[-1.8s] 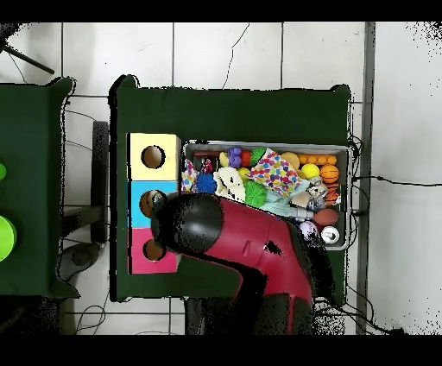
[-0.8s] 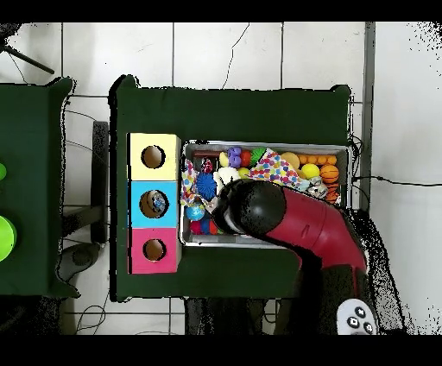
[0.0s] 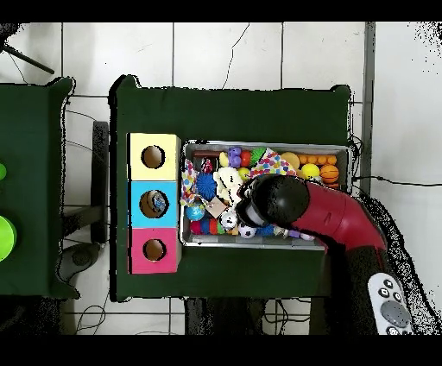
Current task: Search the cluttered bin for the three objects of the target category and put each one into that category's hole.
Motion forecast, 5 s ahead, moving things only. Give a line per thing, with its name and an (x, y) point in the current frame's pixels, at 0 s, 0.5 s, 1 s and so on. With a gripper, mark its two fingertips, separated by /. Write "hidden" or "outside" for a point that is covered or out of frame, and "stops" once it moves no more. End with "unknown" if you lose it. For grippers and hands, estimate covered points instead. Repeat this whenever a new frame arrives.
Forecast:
gripper: (259, 200)/(259, 200) (257, 186)/(257, 186) (251, 168)/(251, 168) (250, 162)/(250, 162) (264, 151)/(264, 151) (278, 155)/(278, 155) (276, 152)/(289, 160) (270, 154)/(282, 162) (260, 158)/(272, 165) (253, 164)/(265, 171) (254, 170)/(265, 177)

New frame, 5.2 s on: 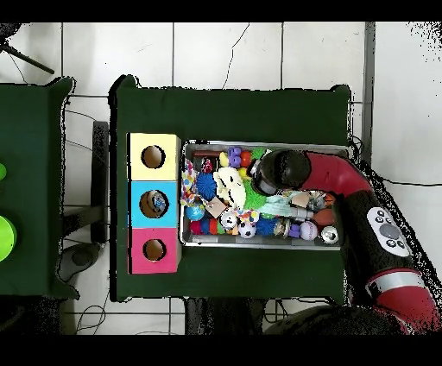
polka-dot cloth: (275, 173) (275, 173) (273, 173) (272, 174) (270, 177) (256, 197) (240, 220) (219, 228) (201, 234) (207, 232) (208, 231)
gripper: (254, 173)/(265, 179) (254, 175)/(265, 181) (253, 175)/(259, 177) (253, 176)/(253, 176) (253, 178)/(253, 178) (239, 197)/(239, 197) (218, 220)/(218, 220) (198, 224)/(198, 224) (187, 214)/(188, 215) (188, 212)/(200, 217) (189, 212)/(202, 217)

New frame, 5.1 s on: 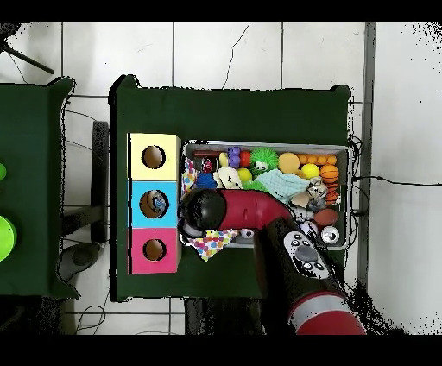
light blue cloth: (280, 193) (280, 193) (280, 193) (280, 193) (280, 193) (280, 193) (280, 193) (280, 193) (279, 193) (278, 193) (266, 195)
green spiky ball: (254, 194) hidden hidden hidden (254, 194) (254, 194) (254, 194) (254, 194) (254, 194) (253, 194) (236, 197)
gripper: (191, 213)/(204, 218) (210, 222)/(224, 228) (233, 201)/(246, 208) (244, 191)/(256, 198) (250, 191)/(262, 198) (270, 189)/(281, 197) (279, 188)/(289, 196) (274, 183)/(284, 190) (276, 186)/(276, 186) (276, 186)/(276, 186) (264, 191)/(264, 191)

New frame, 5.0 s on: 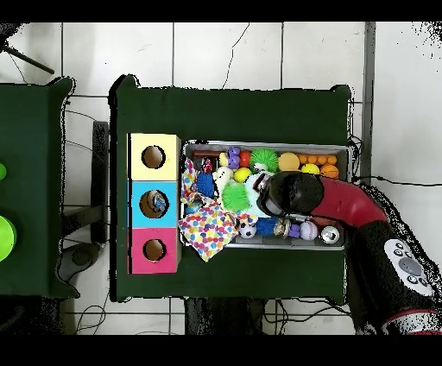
light blue cloth: (266, 195) (229, 198) (215, 198) (201, 198) (200, 199) (204, 197) (211, 194) (249, 182) stops
green spiky ball: (236, 197) (210, 200) hidden hidden hidden hidden hidden (209, 197) stops
gripper: (265, 190)/(265, 190) (232, 195)/(232, 195) (212, 195)/(212, 195) (195, 199)/(195, 199) (192, 197)/(192, 197) (191, 196)/(201, 205) (196, 204)/(206, 214) (230, 215)/(241, 224) (272, 201)/(283, 211) (277, 184)/(288, 193) (271, 185)/(282, 193)

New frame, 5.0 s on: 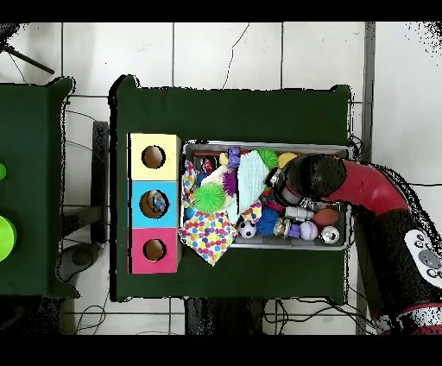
light blue cloth: (251, 182) (251, 182) (251, 182) (248, 182) (247, 182) (244, 183) (236, 186) (218, 187) (205, 178) (205, 174) (207, 175)
green puffer ball with face: (264, 161) (264, 161) (264, 161) (263, 161) (262, 162) (261, 163) (258, 168) (253, 177) hidden hidden (241, 215)
cream cloth: (221, 188) (221, 188) (221, 188) (220, 188) (219, 188) (218, 188) (214, 187) (210, 185) hidden (230, 193) (232, 195)
gripper: (271, 185)/(282, 193) (274, 179)/(286, 186) (278, 175)/(289, 182) (269, 169)/(280, 175) (263, 173)/(270, 177) (264, 176)/(264, 176) (254, 182)/(254, 182) (233, 194)/(233, 194) (211, 202)/(211, 202) (207, 210)/(207, 210) (232, 218)/(232, 218)

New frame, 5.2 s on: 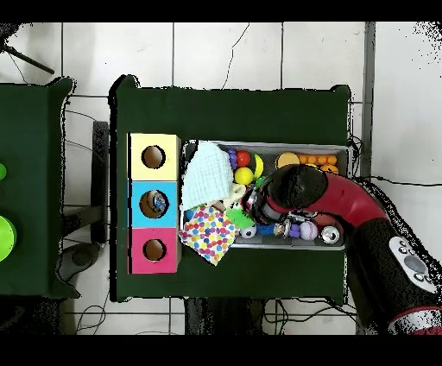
green puffer ball with face: (241, 215) (263, 203) (271, 191) (287, 189) (308, 188) (322, 202) (321, 223) (315, 230) (306, 222) (292, 203) (282, 190)
gripper: (247, 216)/(247, 216) (276, 197)/(276, 197) (282, 184)/(282, 184) (290, 190)/(290, 190) (311, 191)/(311, 191) (326, 203)/(326, 203) (326, 230)/(326, 230) (320, 236)/(320, 236) (315, 240)/(315, 240) (308, 237)/(321, 243) (305, 232)/(319, 239)

